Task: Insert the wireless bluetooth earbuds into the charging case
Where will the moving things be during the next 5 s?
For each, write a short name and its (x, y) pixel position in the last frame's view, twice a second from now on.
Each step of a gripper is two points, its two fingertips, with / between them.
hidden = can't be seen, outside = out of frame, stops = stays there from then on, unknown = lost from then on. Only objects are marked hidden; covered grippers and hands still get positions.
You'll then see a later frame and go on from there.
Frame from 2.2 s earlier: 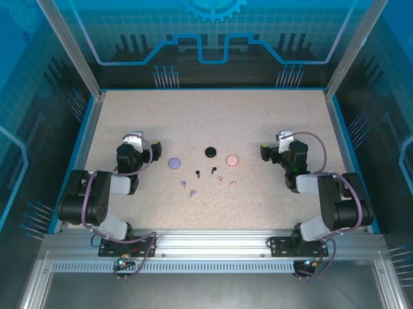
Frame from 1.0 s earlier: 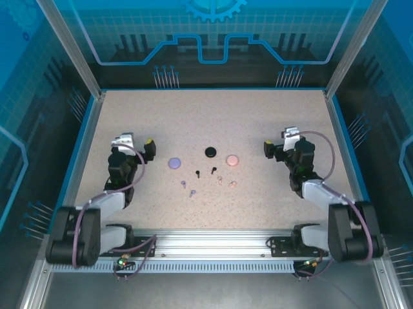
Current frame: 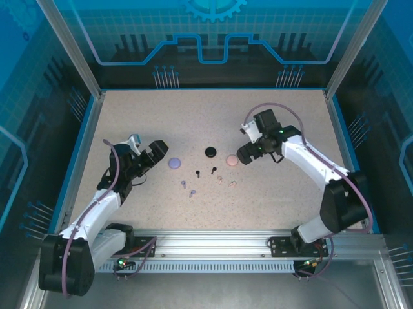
pink charging case: (232, 160) hidden hidden (232, 160) (232, 160) (232, 160) (232, 160) hidden hidden hidden (220, 156)
robot's left gripper: (155, 156)/(167, 145) (155, 156)/(166, 145) (155, 157)/(166, 146) (155, 157)/(166, 146) (154, 158)/(166, 146) (154, 158)/(166, 147) (154, 158)/(166, 147) (154, 158)/(166, 147) (172, 151)/(182, 144) (201, 152)/(208, 150) (210, 156)/(216, 154)
robot's right gripper: (243, 156)/(260, 144) (229, 160)/(242, 147) (229, 165)/(239, 153) (229, 165)/(238, 155) (229, 166)/(237, 157) (229, 166)/(237, 157) (230, 167)/(238, 158) (231, 166)/(238, 159) (231, 156)/(237, 148) (221, 160)/(227, 149) (217, 162)/(222, 150)

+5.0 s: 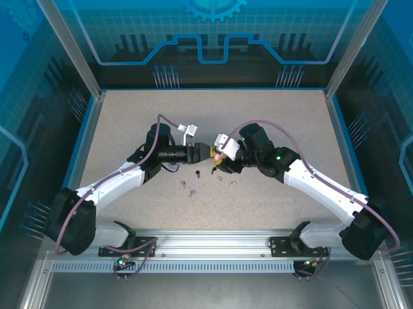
pink charging case: (220, 156) (220, 155) (221, 155) (221, 154) (208, 143) (203, 137) (204, 136) (204, 135) (204, 135) (204, 135) (202, 138)
robot's left gripper: (210, 156)/(216, 154) (217, 156)/(221, 155) (219, 157)/(221, 156) (219, 155)/(221, 155) (207, 145)/(209, 147) (203, 136)/(205, 140) (205, 136)/(206, 141) (205, 136)/(206, 141) (206, 137)/(207, 141) (205, 137)/(206, 141) (205, 141)/(206, 145)
robot's right gripper: (217, 162)/(222, 150) (216, 160)/(221, 148) (216, 160)/(221, 148) (215, 164)/(226, 140) (224, 168)/(236, 145) (219, 156)/(229, 134) (211, 143)/(221, 122) (208, 135)/(218, 118) (208, 129)/(218, 112) (209, 125)/(219, 109) (227, 126)/(240, 112)

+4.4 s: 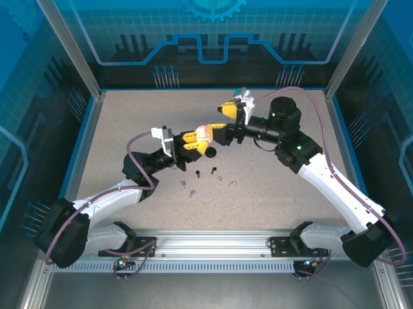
pink charging case: (204, 135) (202, 137) (201, 139) (199, 140) (198, 141) stops
robot's left gripper: (206, 137)/(207, 141) (205, 139)/(206, 144) (200, 142)/(201, 147) (200, 143)/(201, 148) stops
robot's right gripper: (208, 126)/(219, 110) (218, 127)/(230, 110) (239, 150)/(253, 146) (235, 171)/(249, 171) (228, 181)/(243, 178) (218, 176)/(230, 173) (215, 178)/(226, 175) (217, 182)/(227, 179) (220, 182)/(229, 179) (218, 183)/(228, 179) (216, 181)/(224, 178)

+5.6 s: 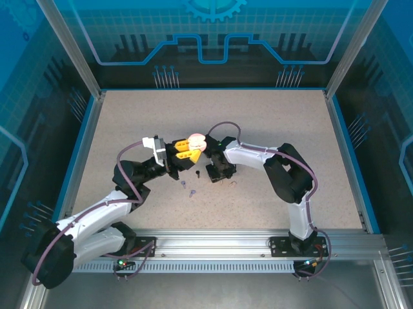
pink charging case: (197, 142) (197, 142) (197, 142) (203, 142) (210, 145) (211, 147) hidden hidden hidden hidden hidden
robot's left gripper: (198, 145)/(199, 150) (198, 145)/(200, 150) (198, 145)/(200, 150) (203, 144)/(205, 148) (212, 147)/(213, 151) (214, 149)/(215, 153) (214, 148)/(215, 153) (214, 148)/(215, 152) (214, 148)/(215, 152) (219, 150)/(221, 154) (217, 146)/(219, 150)
robot's right gripper: (216, 179)/(223, 177) (217, 179)/(222, 178) (220, 176)/(224, 174) (226, 147)/(231, 146) (222, 140)/(227, 137) (208, 138)/(213, 135) (209, 140)/(213, 136) (209, 142)/(214, 138) (209, 142)/(213, 139) (207, 137)/(211, 133) (209, 139)/(213, 135)

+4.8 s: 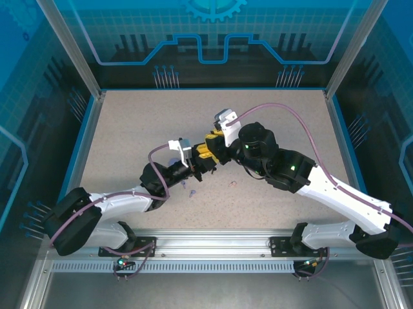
pink charging case: hidden hidden (216, 144) (216, 143) (213, 143) (204, 143) stops
pink earbud: hidden hidden hidden hidden (210, 145) (201, 147) stops
robot's left gripper: (218, 147)/(220, 151) (217, 146)/(219, 150) (217, 146)/(219, 150) (217, 146)/(219, 150) (216, 146)/(218, 150) (204, 146)/(206, 150) stops
robot's right gripper: (208, 136)/(212, 133) (209, 139)/(213, 136) (211, 140)/(216, 137) (212, 141)/(223, 134) (237, 142)/(254, 136) (236, 173)/(255, 168) (225, 181)/(245, 176) (229, 184)/(243, 180) (232, 186)/(245, 183) (232, 185)/(245, 182) (229, 181)/(240, 179)

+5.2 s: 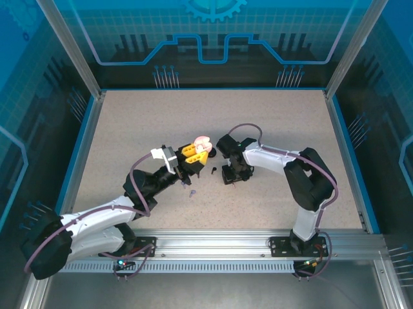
pink charging case: (203, 145) (202, 145) (202, 145) (202, 145) (207, 145) (210, 147) stops
pink earbud: (200, 148) (199, 148) (199, 148) (199, 148) (205, 149) (208, 149) stops
pink earbud: (234, 184) (234, 184) (235, 184) hidden hidden hidden (216, 150) (216, 150) hidden hidden hidden
robot's left gripper: (204, 147)/(206, 151) (203, 147)/(206, 152) (203, 147)/(205, 151) (203, 147)/(205, 151) (208, 148)/(211, 152) (211, 149)/(214, 153) stops
robot's right gripper: (229, 182)/(238, 180) (230, 183)/(237, 182) (232, 183)/(237, 182) (232, 177)/(236, 176) (238, 153)/(243, 152) (226, 142)/(231, 139) (216, 140)/(221, 137) (215, 142)/(219, 138) (214, 143)/(218, 139) stops

